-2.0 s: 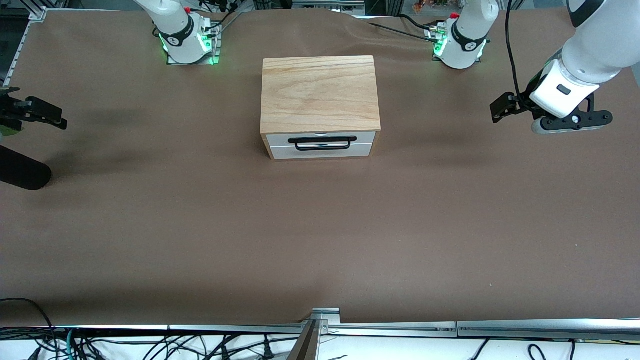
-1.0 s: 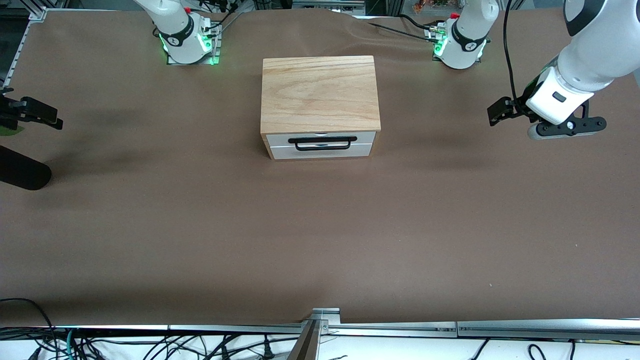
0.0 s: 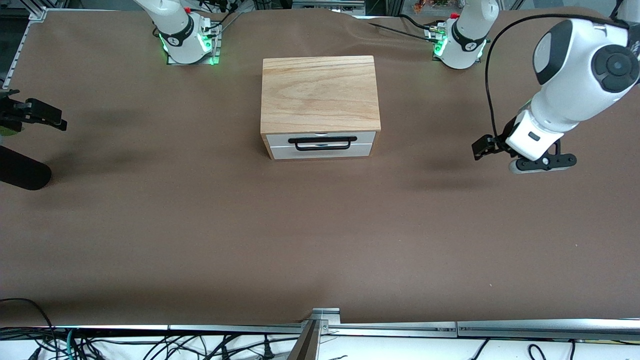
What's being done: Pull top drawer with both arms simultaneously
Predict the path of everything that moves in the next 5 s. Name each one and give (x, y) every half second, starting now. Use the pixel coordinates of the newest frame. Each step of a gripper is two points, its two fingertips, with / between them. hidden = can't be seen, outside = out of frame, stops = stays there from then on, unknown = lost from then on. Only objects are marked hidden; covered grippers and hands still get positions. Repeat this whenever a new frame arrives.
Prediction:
robot's left gripper: (476, 156)/(509, 153) (455, 164)/(484, 162) (419, 162)/(441, 163) (395, 158)/(406, 165) (377, 145)/(378, 161) (358, 138)/(356, 154) (345, 139)/(344, 148) stops
robot's right gripper: (23, 128)/(64, 127) (24, 129)/(65, 128) (48, 137)/(84, 135) (139, 171)/(158, 167) (212, 196)/(217, 190) (262, 190)/(263, 180) (283, 177)/(283, 164) (296, 166)/(295, 152) (300, 155)/(297, 139) (303, 152)/(301, 140) (306, 147)/(304, 139)

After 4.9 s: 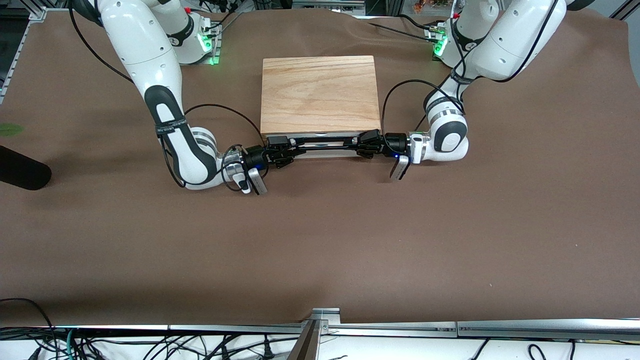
robot's right gripper: (306, 148)/(305, 140) (302, 147)/(300, 139) (302, 145)/(300, 141) (302, 145)/(300, 142) (302, 150)/(301, 146) (290, 185)/(289, 181) (295, 185)/(294, 181) (298, 177)/(297, 174) (297, 166)/(296, 162) (300, 156)/(299, 153) (304, 151)/(303, 146)

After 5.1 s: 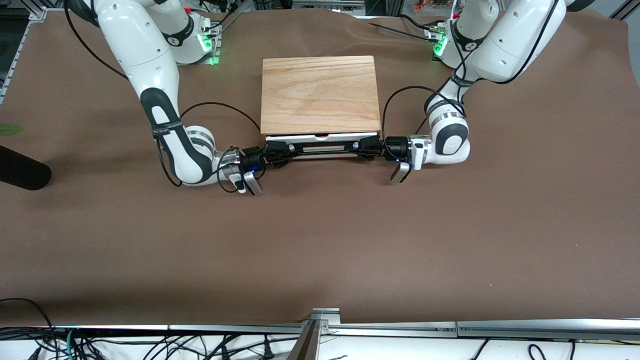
wooden drawer with white front and black handle: (320, 111) (320, 111) (321, 117) (323, 127) (323, 141) (322, 150) stops
robot's left gripper: (344, 147)/(344, 149) (344, 147)/(344, 149) (345, 152)/(345, 154) (347, 165)/(346, 167) (348, 178)/(348, 180) (349, 186)/(349, 188) (368, 187)/(366, 192) (409, 186)/(411, 193) (456, 152)/(474, 161) (515, 123)/(550, 132) (526, 111)/(563, 114)
robot's right gripper: (304, 150)/(304, 146) (304, 149)/(304, 147) (305, 155)/(304, 152) (306, 169)/(305, 166) (307, 182)/(306, 180) (307, 191)/(307, 189) (269, 225)/(268, 220) (227, 231)/(234, 223) (163, 223)/(183, 217) (118, 199)/(149, 200) (29, 161)/(69, 164)

